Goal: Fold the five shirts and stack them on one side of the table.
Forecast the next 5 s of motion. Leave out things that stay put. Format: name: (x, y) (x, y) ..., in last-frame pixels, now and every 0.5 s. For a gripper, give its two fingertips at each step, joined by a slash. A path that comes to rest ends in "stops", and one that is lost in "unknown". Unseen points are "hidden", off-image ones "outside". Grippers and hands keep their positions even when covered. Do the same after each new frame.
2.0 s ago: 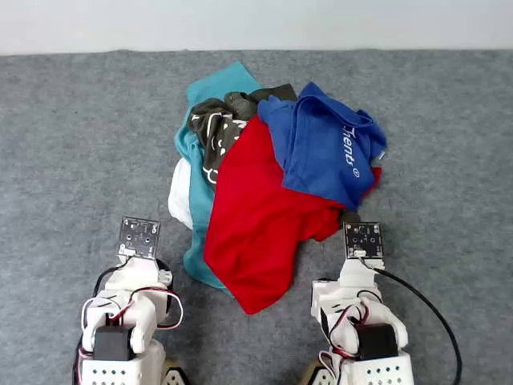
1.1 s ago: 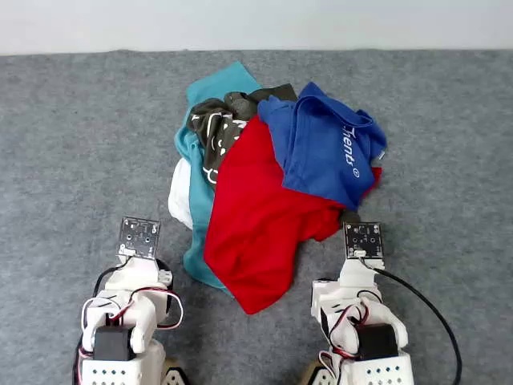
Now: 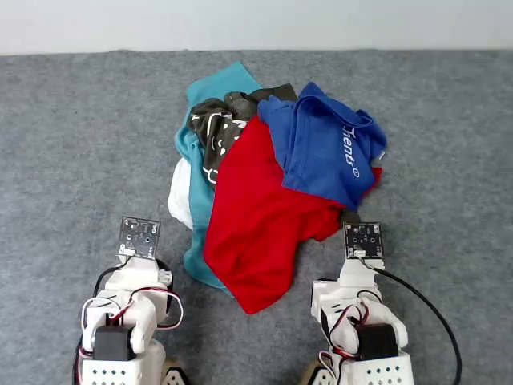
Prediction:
blue shirt: (325, 145) (325, 145) (325, 145) (325, 145) (325, 145) (325, 145) (325, 147) (325, 149) (321, 163) stops
red shirt: (271, 209) (271, 209) (271, 209) (271, 209) (271, 209) (271, 209) (271, 210) (266, 206) (212, 165) stops
dark olive shirt: (252, 144) (252, 144) (252, 144) (252, 144) (252, 144) (252, 144) (252, 144) (252, 144) (254, 153) stops
left gripper: (152, 268)/(156, 269) (155, 265)/(159, 266) (163, 233)/(167, 233) (142, 195)/(147, 195) (180, 201)/(186, 201) (218, 190)/(233, 204) (239, 188)/(261, 213) (229, 176)/(237, 184) (123, 137)/(127, 141) outside (98, 141)/(119, 152)

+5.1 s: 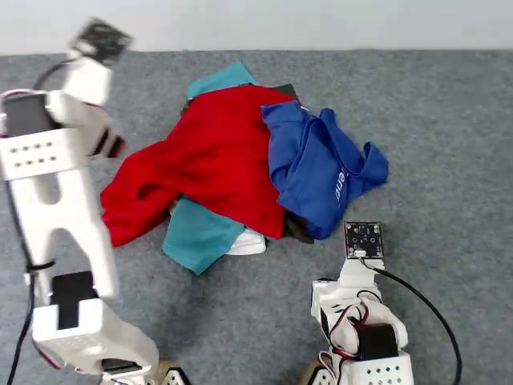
blue shirt: (320, 166) (320, 166) (320, 166) (319, 167) (298, 184) (296, 187) stops
red shirt: (211, 164) (211, 164) (210, 163) (208, 162) (166, 138) (51, 168) (24, 197) (26, 209) (27, 222) (29, 234) hidden
dark olive shirt: (255, 156) (255, 156) (255, 156) (255, 156) (212, 151) (130, 166) (124, 168) (124, 166) (124, 164) (124, 162) (91, 154)
teal shirt: (215, 175) (215, 175) (215, 175) (215, 173) (192, 171) (148, 186) (144, 188) (144, 187) (144, 186) (144, 184) (108, 178)
white shirt: (220, 207) (220, 207) (220, 207) (220, 207) (204, 204) (204, 197) (204, 197) (204, 197) (204, 197) (204, 197) (166, 196)
left gripper: (98, 141)/(119, 152) (214, 181)/(234, 203) (228, 199)/(246, 219) (227, 206)/(233, 213) (132, 173)/(136, 176) (0, 197)/(3, 201) outside outside outside (196, 184)/(222, 201) (119, 194)/(136, 205)

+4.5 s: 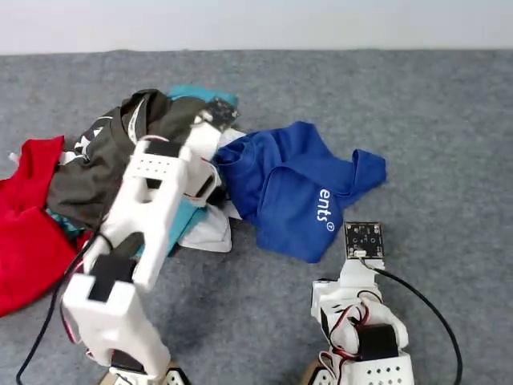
red shirt: (29, 234) hidden hidden hidden (32, 243) hidden hidden hidden hidden (34, 257) hidden
dark olive shirt: (124, 162) (91, 154) (57, 146) (43, 140) (42, 139) (45, 142) stops
teal shirt: (144, 184) (108, 178) (71, 171) (52, 168) (47, 170) (46, 177) stops
white shirt: (204, 197) (166, 196) (128, 195) (95, 205) (79, 219) (79, 227) (76, 228) (72, 228) (72, 230) (68, 230) (55, 232)
left gripper: (196, 184)/(222, 201) (119, 194)/(136, 205) (42, 203)/(50, 209) outside outside (75, 201)/(99, 208) (72, 213)/(90, 222) (34, 208)/(42, 212) (72, 193)/(96, 204) (113, 213)/(138, 225) (68, 213)/(78, 218)

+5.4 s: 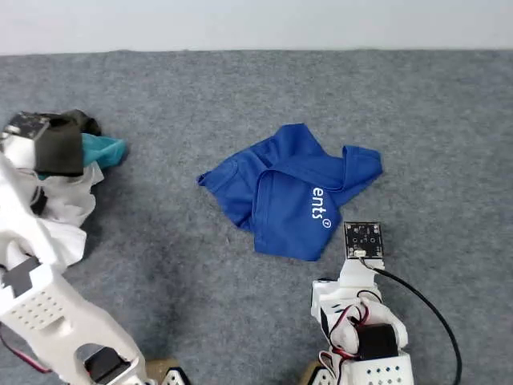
left gripper: (34, 212)/(39, 214) (12, 181)/(26, 184) (75, 189)/(89, 192) (79, 210)/(91, 213) (83, 231)/(93, 233) (84, 235)/(94, 237) (84, 235)/(94, 237) (88, 240)/(98, 242) (90, 241)/(99, 244) stops
right gripper: (341, 281)/(345, 281) (341, 281)/(345, 281) (341, 281)/(345, 281) (344, 257)/(349, 256) (347, 233)/(352, 231) (366, 184)/(371, 182) (366, 167)/(374, 167) (354, 149)/(375, 148) (353, 153)/(367, 152) (353, 157)/(358, 157) (367, 156)/(372, 157)

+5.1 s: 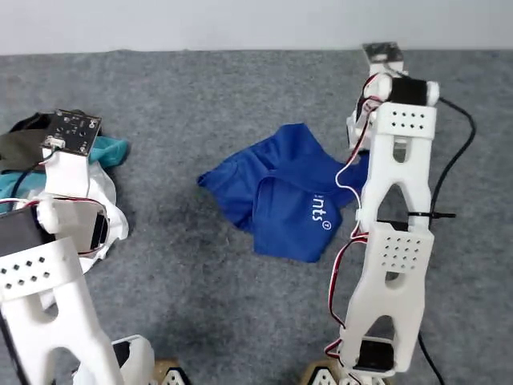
blue shirt: (291, 190) (291, 192) (291, 192) (291, 192) (291, 192) (278, 178) (261, 159) (244, 140) (242, 201) (269, 238) (281, 244)
left gripper: (91, 243)/(101, 245) (91, 243)/(101, 245) (91, 243)/(101, 245) (91, 243)/(101, 245) (91, 243)/(101, 245) (86, 238)/(96, 240) (80, 231)/(90, 234) (74, 225)/(83, 228) (49, 233)/(59, 235) (97, 228)/(109, 232) (165, 240)/(178, 252)
right gripper: (370, 156)/(375, 156) (394, 186)/(407, 189) (380, 191)/(398, 195) (359, 194)/(380, 196) (361, 193)/(370, 194) (328, 146)/(333, 144) (286, 87)/(289, 83) (243, 29)/(245, 22) (262, 77)/(263, 70) (315, 179)/(319, 175) (342, 206)/(346, 203)

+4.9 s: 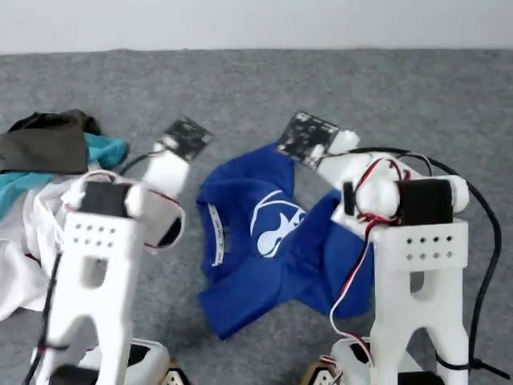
blue shirt: (281, 244) (282, 242) (282, 242) (282, 242) (288, 240) (282, 221) (255, 184) (227, 147) (218, 238) (232, 213) (248, 203)
left gripper: (159, 234)/(172, 243) (188, 265)/(203, 290) (202, 281)/(216, 313) (208, 289)/(214, 301) (210, 273)/(214, 277) (169, 219)/(174, 223) (85, 143)/(91, 147) (2, 67)/(8, 71) outside (30, 87)/(35, 95) (122, 58)/(126, 63)
right gripper: (341, 205)/(345, 202) (350, 209)/(354, 205) (350, 209)/(354, 205) (350, 209)/(354, 205) (367, 201)/(371, 198) (401, 177)/(406, 173) (435, 132)/(444, 126) (469, 87)/(483, 79) (455, 178)/(470, 168) (414, 170)/(425, 164) (385, 147)/(394, 141)

